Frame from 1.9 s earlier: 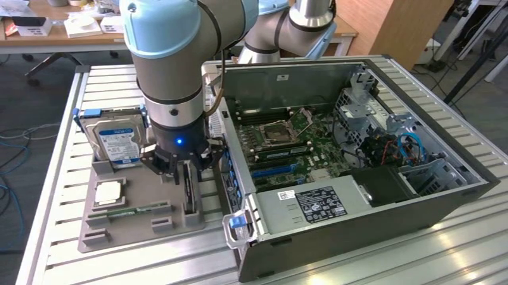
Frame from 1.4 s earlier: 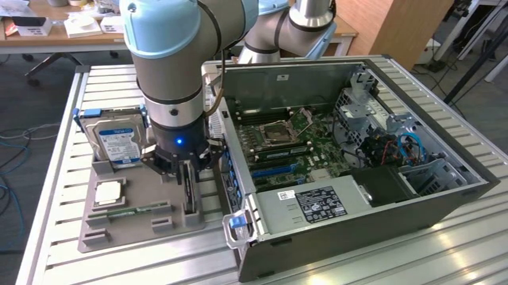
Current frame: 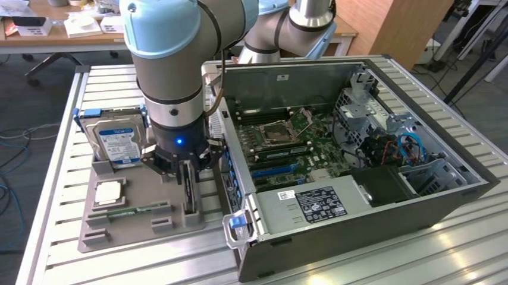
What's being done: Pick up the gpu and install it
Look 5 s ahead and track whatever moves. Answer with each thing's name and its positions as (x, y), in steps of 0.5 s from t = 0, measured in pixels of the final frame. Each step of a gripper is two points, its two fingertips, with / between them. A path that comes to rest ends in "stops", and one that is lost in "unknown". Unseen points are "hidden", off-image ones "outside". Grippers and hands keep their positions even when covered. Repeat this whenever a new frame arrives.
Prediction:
graphics card: (188, 181) (189, 181) (189, 181) (189, 181) (189, 181) (189, 181) (189, 179) (188, 176) (187, 171) (186, 166) (185, 161)
gripper: (197, 180)/(181, 182) (194, 180)/(184, 182) (194, 181)/(185, 182) (194, 181)/(185, 182) (194, 181)/(185, 182) (194, 181)/(185, 182) (194, 179)/(184, 180) (193, 174)/(184, 175) (193, 169)/(183, 170) (192, 163)/(182, 165) (192, 159)/(182, 160)

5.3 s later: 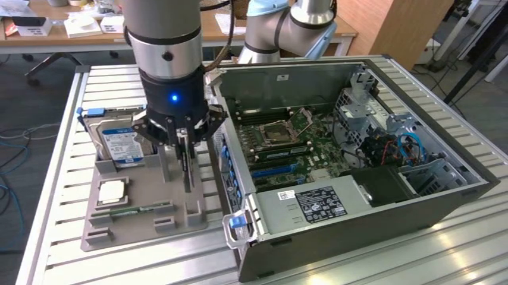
graphics card: (185, 158) (184, 150) (184, 141) (182, 131) (181, 120) (180, 110) (180, 101) (181, 96) (185, 95) (200, 94) (215, 93)
gripper: (191, 155)/(181, 157) (190, 148)/(180, 150) (190, 139)/(179, 141) (189, 129)/(177, 131) (188, 118)/(176, 120) (187, 106)/(174, 108) (186, 95)/(173, 96) (186, 93)/(173, 94) (191, 93)/(178, 94) (204, 92)/(192, 93) (220, 90)/(208, 91)

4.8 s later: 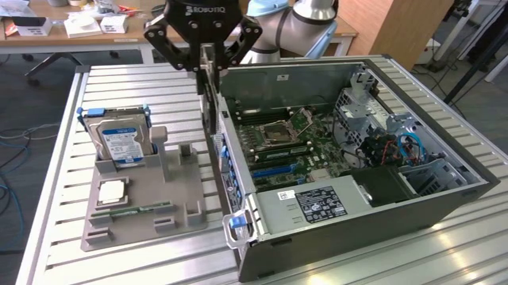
graphics card: (209, 93) (225, 93) (241, 92) (256, 91) (270, 90) (284, 89) (298, 88) (311, 87) (322, 85) (330, 84) (333, 84)
gripper: (214, 91)/(202, 92) (229, 89)/(218, 90) (245, 88)/(233, 89) (259, 87)/(248, 88) (274, 86)/(263, 87) (288, 85)/(277, 85) (301, 83)/(291, 84) (314, 82)/(304, 83) (327, 81)/(317, 82) (338, 80)/(329, 81) (339, 80)/(330, 81)

